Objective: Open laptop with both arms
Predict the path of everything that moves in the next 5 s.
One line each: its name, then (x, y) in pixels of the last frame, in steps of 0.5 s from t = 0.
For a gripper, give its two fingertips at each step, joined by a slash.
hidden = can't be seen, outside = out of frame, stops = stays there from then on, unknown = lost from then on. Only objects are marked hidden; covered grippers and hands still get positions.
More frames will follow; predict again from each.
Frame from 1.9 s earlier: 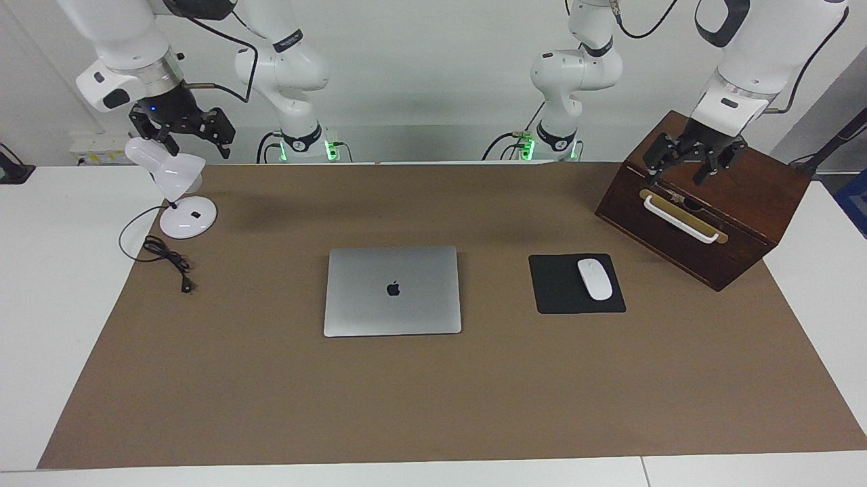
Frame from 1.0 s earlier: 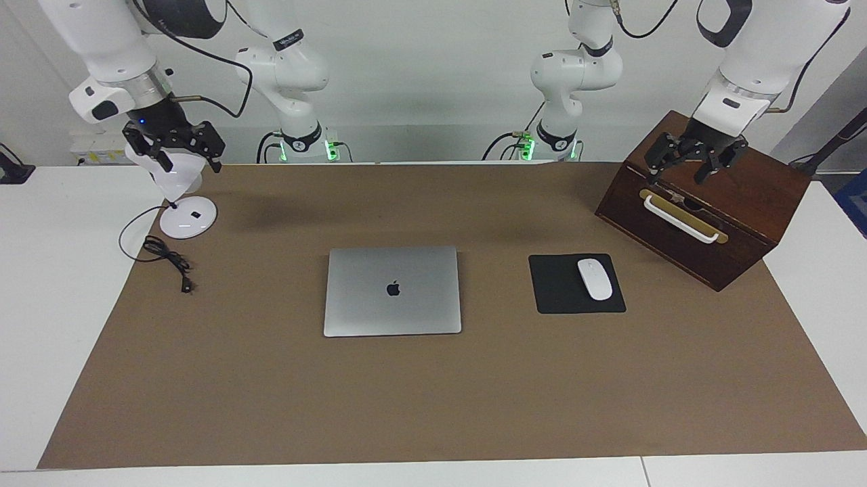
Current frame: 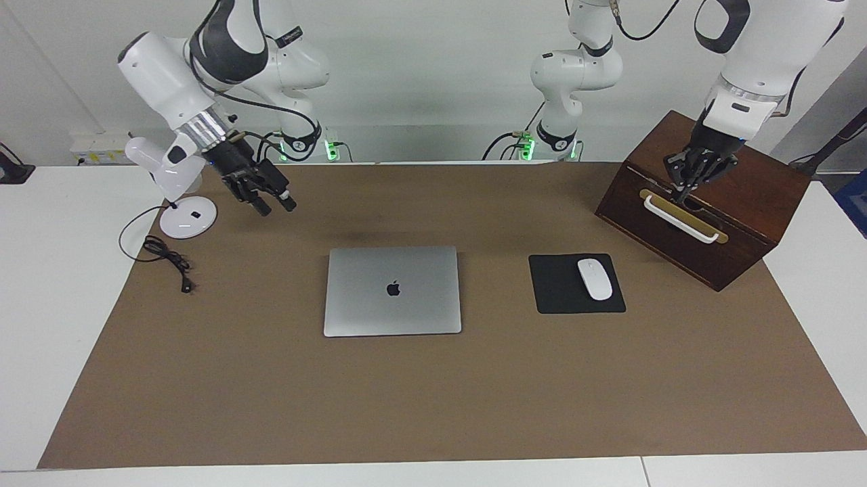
robot's left gripper: (678, 196)/(678, 196) (646, 229)/(646, 229) (576, 257)/(576, 257) (529, 265)/(529, 265) (489, 253)/(489, 253) (472, 259)/(472, 259) (457, 268)/(457, 268) stops
robot's right gripper: (267, 213)/(291, 209) (331, 196)/(346, 200) (353, 200)/(365, 203) (364, 208)/(374, 214) (371, 221)/(382, 231) (373, 227)/(384, 237) (375, 232)/(386, 241) (377, 233)/(388, 243) (378, 235)/(390, 244) (375, 238)/(388, 247) (375, 245)/(388, 254)

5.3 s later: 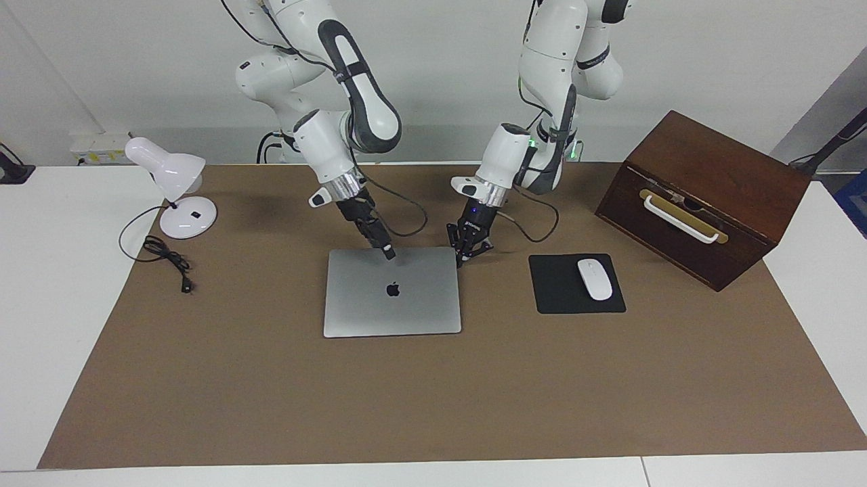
robot's right gripper: (377, 247)/(390, 256) (379, 249)/(393, 257) (392, 254)/(407, 260) (407, 261)/(422, 262) (404, 267)/(422, 261) (387, 279)/(404, 274) (381, 286)/(403, 276) (331, 317)/(372, 302) (248, 299)/(294, 282) (151, 206)/(203, 196) (179, 190)/(225, 190)

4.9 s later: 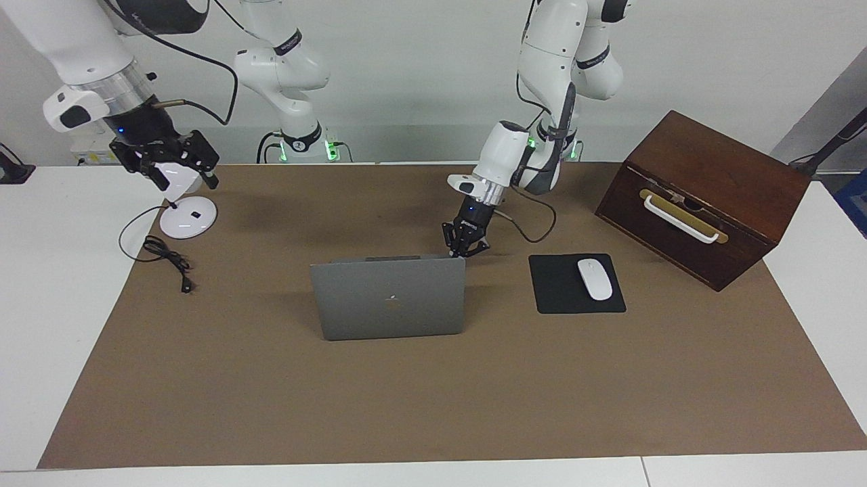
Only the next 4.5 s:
robot's left gripper: (452, 268)/(452, 269) (452, 267)/(452, 268) (461, 270)/(462, 270) (470, 271)/(470, 271) (484, 263)/(484, 263) (486, 260)/(486, 260) (499, 253)/(500, 253) (537, 236)/(538, 236) (587, 219)/(587, 220) (625, 202)/(626, 202)
robot's right gripper: (164, 188)/(211, 186) (190, 192)/(236, 192) (178, 186)/(226, 189) (169, 159)/(218, 163) (167, 148)/(217, 153) (165, 157)/(215, 161) (167, 156)/(216, 161) (170, 160)/(220, 164) stops

